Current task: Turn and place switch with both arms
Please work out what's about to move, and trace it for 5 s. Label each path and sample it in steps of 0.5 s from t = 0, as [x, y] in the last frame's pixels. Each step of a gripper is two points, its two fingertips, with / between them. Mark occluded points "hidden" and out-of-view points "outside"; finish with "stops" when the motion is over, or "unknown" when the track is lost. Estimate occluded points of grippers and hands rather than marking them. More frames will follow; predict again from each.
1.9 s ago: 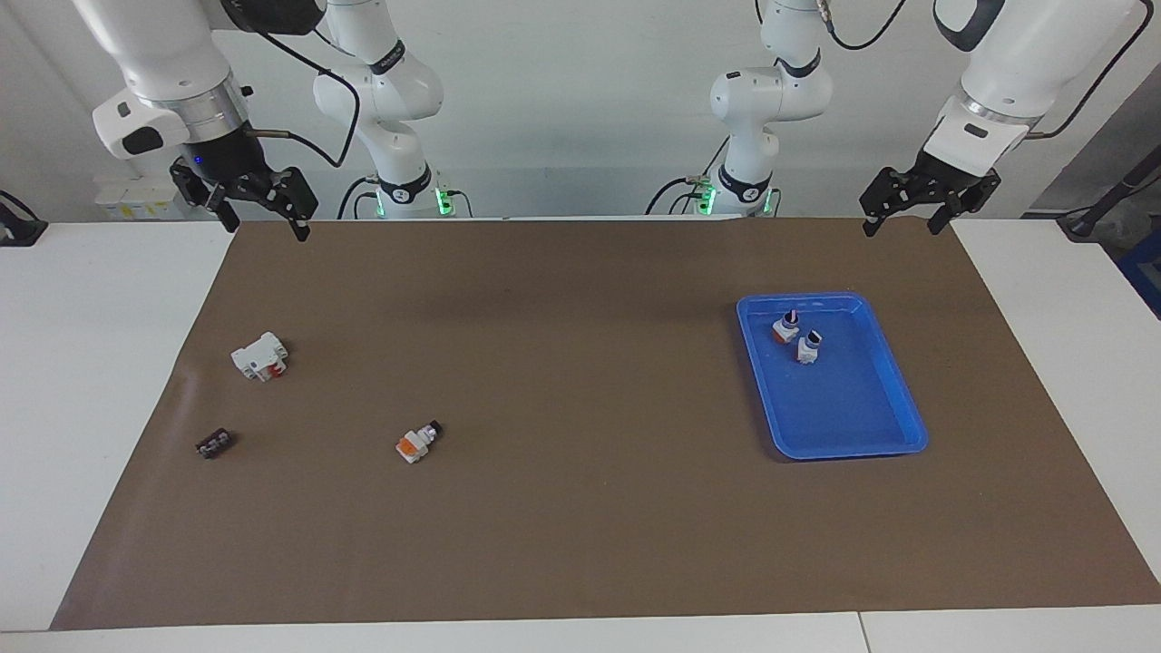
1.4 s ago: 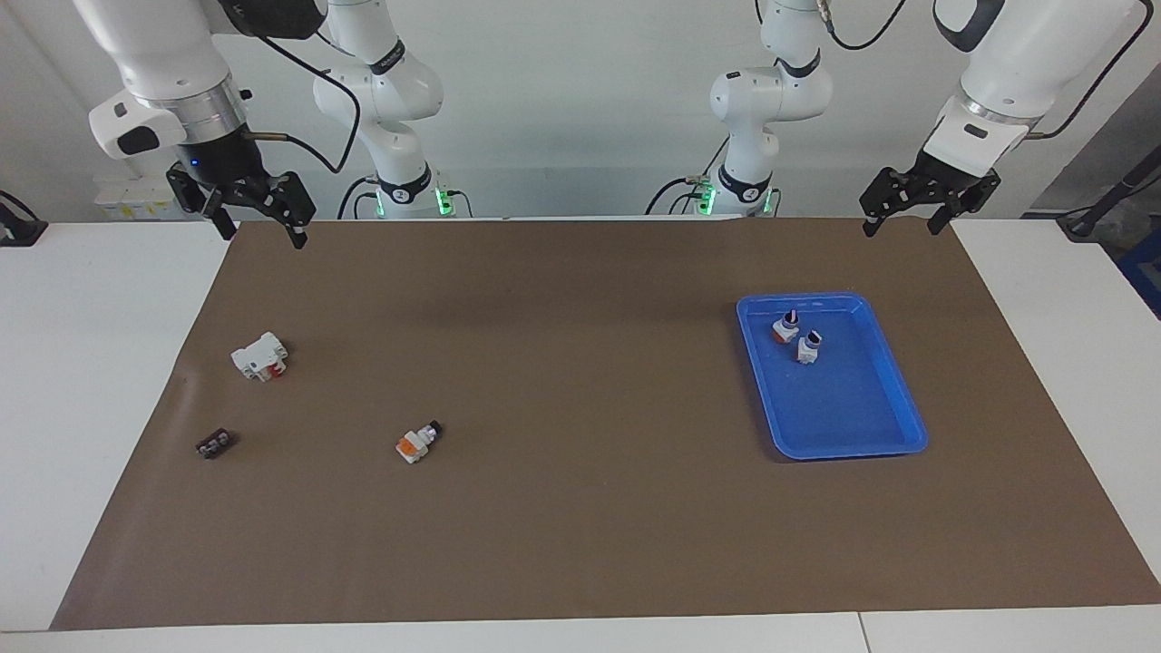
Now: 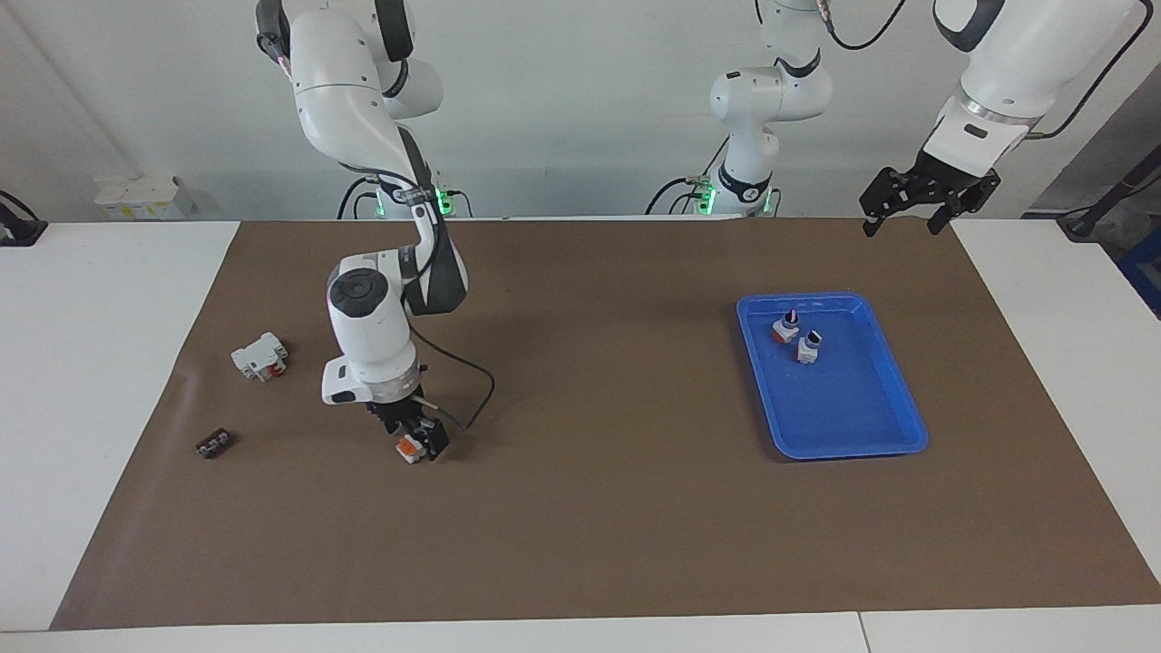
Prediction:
white and orange switch with black knob: [417, 441] [412, 441] [448, 414] [542, 337] [620, 263] [680, 241] [686, 241] stops
robot's left gripper: [872, 231]/[933, 228] [872, 231]/[933, 228] [872, 231]/[933, 228] [871, 230]/[932, 227] [849, 225]/[908, 224] [784, 227]/[820, 219] [719, 229]/[735, 214] [701, 223]/[709, 213] [706, 221]/[708, 219] stops
robot's right gripper: [395, 432]/[433, 456] [402, 442]/[420, 455] [440, 414]/[453, 429] [540, 339]/[546, 359] [619, 262]/[624, 283] [677, 240]/[682, 261] [690, 239]/[694, 259] stops

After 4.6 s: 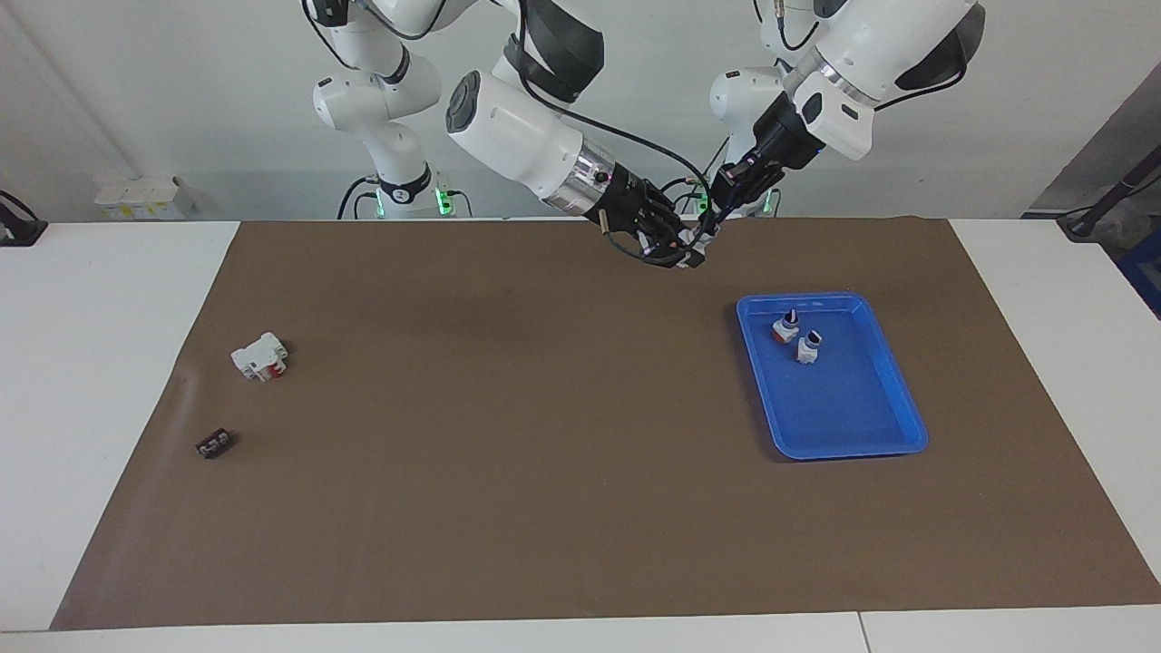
white and orange switch with black knob: [691, 245] [693, 245] [693, 246] [693, 247] [694, 247] [696, 247] [697, 247] [720, 261] [760, 287] [802, 313] [808, 345]
robot's left gripper: [707, 224]/[710, 223] [710, 225]/[715, 226] [711, 225]/[716, 228] [711, 225]/[717, 229] [712, 225]/[717, 229] [716, 224]/[721, 229] [716, 224]/[721, 228] [739, 237]/[744, 241] [757, 257]/[762, 261] [818, 291]/[824, 295] [820, 328]/[824, 332]
robot's right gripper: [695, 242]/[699, 262] [696, 244]/[701, 263] [697, 245]/[701, 264] [697, 245]/[701, 264] [697, 244]/[701, 264] [699, 243]/[703, 263] [699, 243]/[703, 262] [696, 223]/[703, 252] [647, 210]/[664, 244] [464, 272]/[507, 290] [347, 283]/[406, 294]

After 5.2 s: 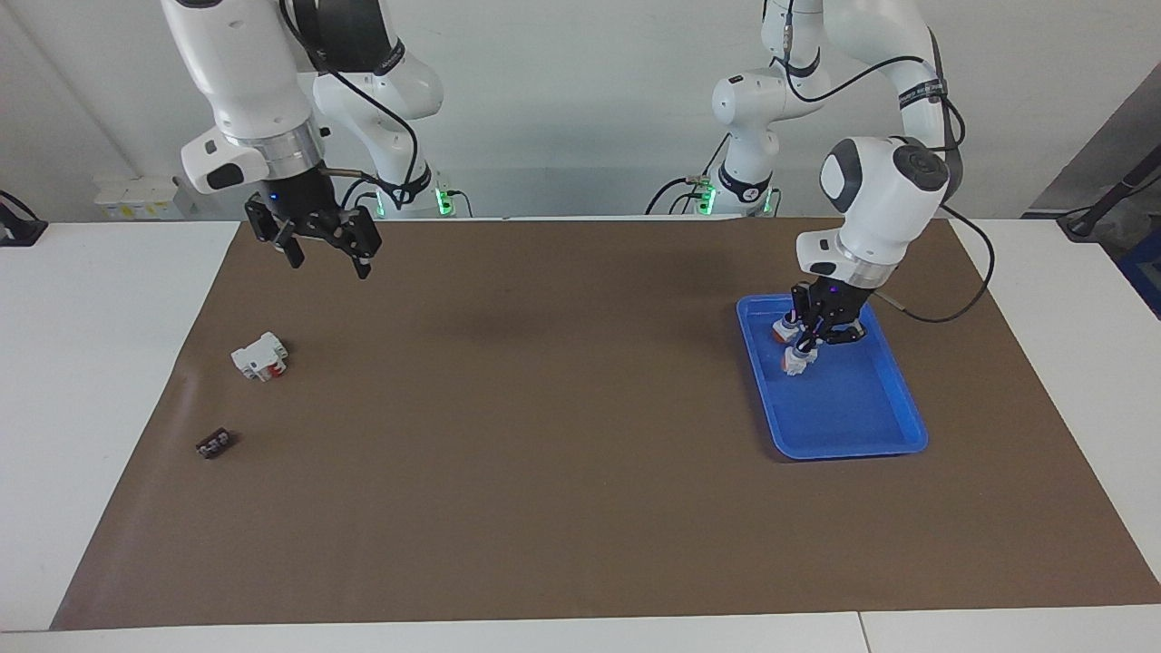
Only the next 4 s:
white and orange switch with black knob: [796, 357] [789, 367] [789, 404] stops
robot's left gripper: [806, 344]/[810, 347] [797, 346]/[802, 350] [795, 300]/[836, 327] [792, 262]/[844, 270] [851, 260]/[908, 264] [883, 226]/[946, 230] [878, 210]/[939, 213] stops
robot's right gripper: [298, 263]/[360, 273] [226, 227]/[291, 236] [234, 231]/[298, 239] [234, 229]/[299, 237] stops

